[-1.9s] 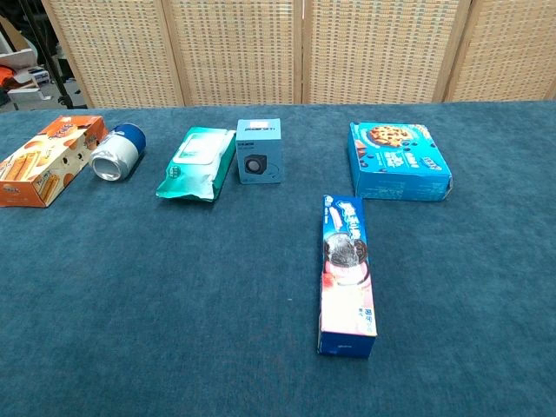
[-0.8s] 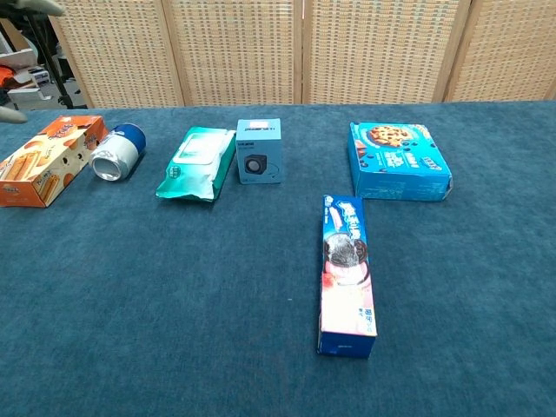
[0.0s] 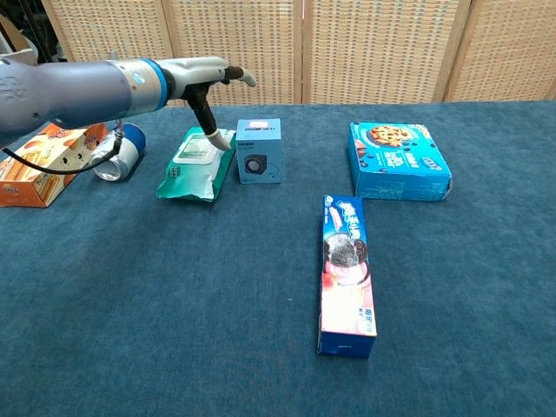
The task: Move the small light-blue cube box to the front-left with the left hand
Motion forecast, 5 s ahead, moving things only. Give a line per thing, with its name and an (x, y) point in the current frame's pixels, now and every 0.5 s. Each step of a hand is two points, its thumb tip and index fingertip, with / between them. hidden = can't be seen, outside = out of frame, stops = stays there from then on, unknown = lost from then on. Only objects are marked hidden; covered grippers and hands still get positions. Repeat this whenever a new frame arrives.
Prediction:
small light-blue speaker box: (260, 151) (260, 151) (269, 144) (170, 113) (63, 167) (13, 232) (7, 254) (7, 254) (2, 256) (30, 205) (56, 221)
left robot hand: (228, 148)/(255, 84) (256, 169)/(275, 116) (268, 162)/(282, 108) (165, 137)/(182, 68) (50, 194)/(73, 120) (0, 258)/(26, 189) (0, 274)/(32, 186) (0, 274)/(28, 189) (0, 274)/(32, 230) (25, 222)/(50, 168) (54, 239)/(72, 181)

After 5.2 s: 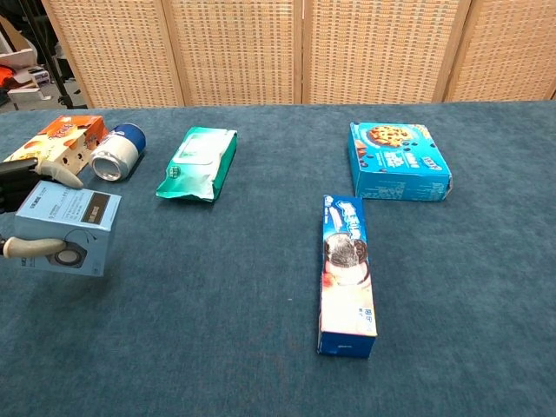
small light-blue speaker box: (66, 228) (46, 263) (47, 263) (47, 263) (47, 263) (47, 263) (48, 252) (62, 198) (73, 208) (83, 228) (84, 240)
left robot hand: (65, 245)/(82, 186) (53, 272)/(83, 189) (32, 254)/(47, 149) (49, 252)/(56, 153) (80, 258)/(81, 175) (87, 260)/(85, 189) (83, 240)/(82, 196) (83, 193)/(82, 148) (78, 198)/(75, 160) (86, 215)/(82, 182) (90, 238)/(98, 169)

